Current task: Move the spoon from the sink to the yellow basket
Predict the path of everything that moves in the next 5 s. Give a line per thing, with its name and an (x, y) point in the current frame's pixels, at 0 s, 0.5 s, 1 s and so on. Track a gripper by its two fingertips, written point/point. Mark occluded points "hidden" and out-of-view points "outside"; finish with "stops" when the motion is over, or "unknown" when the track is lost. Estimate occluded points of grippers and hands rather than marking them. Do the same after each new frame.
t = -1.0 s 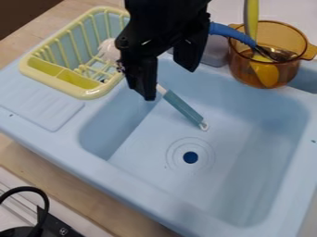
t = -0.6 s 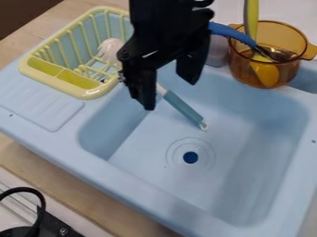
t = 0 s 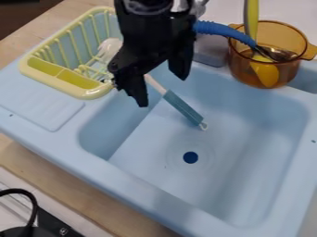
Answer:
white spoon with teal handle: (153, 83) (153, 83) (153, 83) (149, 82) (146, 81) (116, 62) (104, 38) (105, 19) (105, 17) (100, 32) (98, 43)
black robot gripper: (143, 105)/(182, 79) (150, 110)/(187, 86) (154, 121)/(189, 97) (162, 121)/(184, 107) (158, 119)/(173, 113) (129, 102)/(146, 95) (103, 69)/(122, 66) (94, 42)/(113, 43) (91, 33)/(106, 36) (81, 47)/(97, 50) (77, 59)/(94, 63)

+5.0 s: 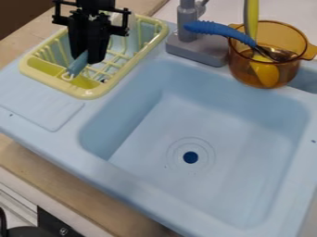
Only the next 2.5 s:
white spoon with teal handle: (98, 43) (93, 46) (97, 54) (101, 59) stops
black robot gripper: (77, 59)/(94, 63) (72, 62)/(92, 66) (65, 64)/(98, 68) (57, 59)/(101, 64) (45, 30)/(92, 36) (63, 29)/(109, 37)

